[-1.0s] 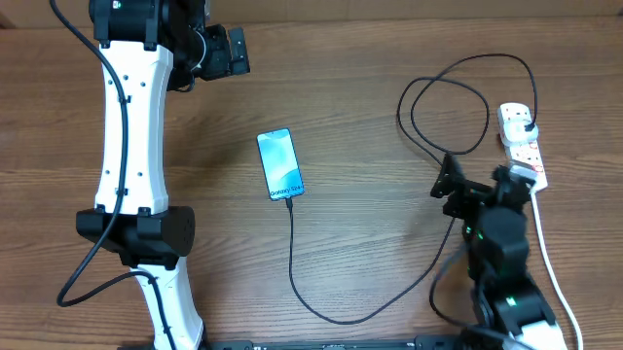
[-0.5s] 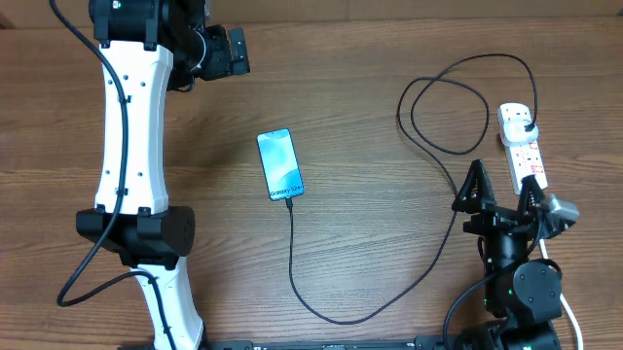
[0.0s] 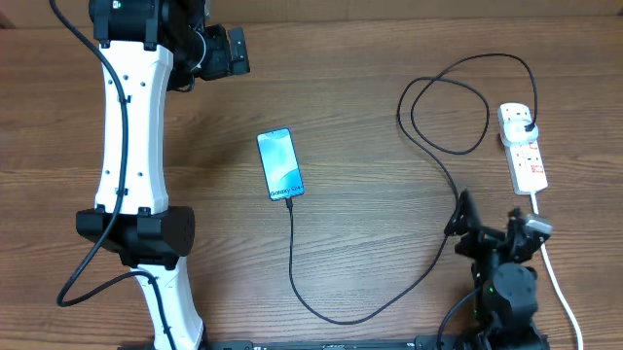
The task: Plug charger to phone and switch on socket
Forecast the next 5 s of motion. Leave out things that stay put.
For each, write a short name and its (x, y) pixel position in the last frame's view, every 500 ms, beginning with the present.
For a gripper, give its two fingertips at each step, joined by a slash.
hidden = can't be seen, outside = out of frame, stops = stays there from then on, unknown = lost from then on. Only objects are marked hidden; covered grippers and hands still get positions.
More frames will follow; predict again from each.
robot's left gripper: (195, 79)/(246, 65) (195, 79)/(246, 66) (195, 79)/(246, 66) (195, 79)/(246, 66) (195, 79)/(246, 66) (195, 79)/(246, 66) (195, 79)/(246, 66) (195, 79)/(246, 66) (195, 79)/(246, 66) (193, 70)/(244, 57) (192, 27)/(245, 24)
robot's right gripper: (466, 195)/(513, 211) (477, 196)/(524, 215) (467, 191)/(517, 202) (453, 190)/(504, 195) stops

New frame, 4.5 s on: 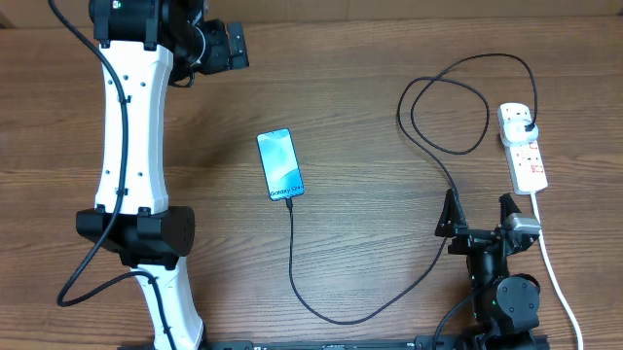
robot's left gripper: (193, 70)/(244, 57) (192, 27)/(245, 24) (166, 73)/(229, 87) (176, 159)/(234, 175) (187, 188)/(241, 202) (188, 194)/(242, 208) (191, 198)/(243, 211) stops

